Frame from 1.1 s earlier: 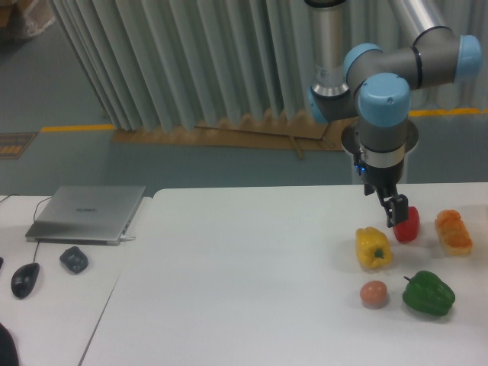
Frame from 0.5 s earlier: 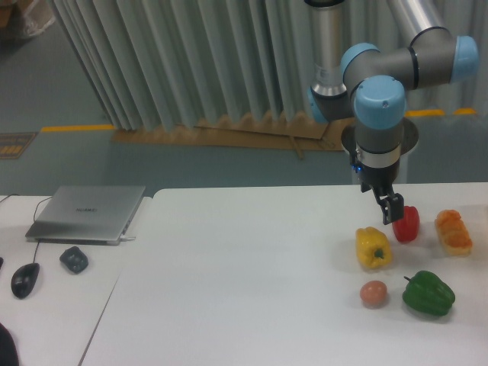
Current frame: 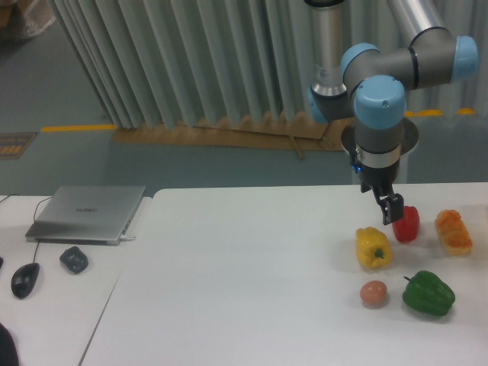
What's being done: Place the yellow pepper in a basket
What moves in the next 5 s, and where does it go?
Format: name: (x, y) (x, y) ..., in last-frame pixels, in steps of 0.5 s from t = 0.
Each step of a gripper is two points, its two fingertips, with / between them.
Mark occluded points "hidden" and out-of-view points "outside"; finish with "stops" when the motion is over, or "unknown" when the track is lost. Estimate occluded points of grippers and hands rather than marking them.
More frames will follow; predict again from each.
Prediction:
gripper: (397, 221)/(374, 192) (396, 222)/(374, 193) (396, 226)/(374, 198) (405, 227)/(379, 200) (428, 221)/(386, 209) (429, 235)/(385, 240) (407, 237)/(367, 243) (409, 238)/(369, 245) (406, 241)/(366, 247) (403, 243)/(365, 249) (394, 245)/(373, 249)

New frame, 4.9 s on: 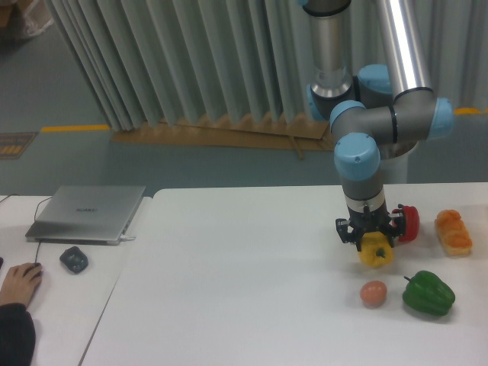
yellow bell pepper: (375, 248) (382, 230) (412, 217) (451, 208) (481, 194) hidden hidden hidden hidden hidden hidden
gripper: (395, 246)/(373, 249) (401, 230)/(377, 230) (436, 218)/(413, 211) (474, 213)/(451, 201) outside outside outside outside outside outside outside

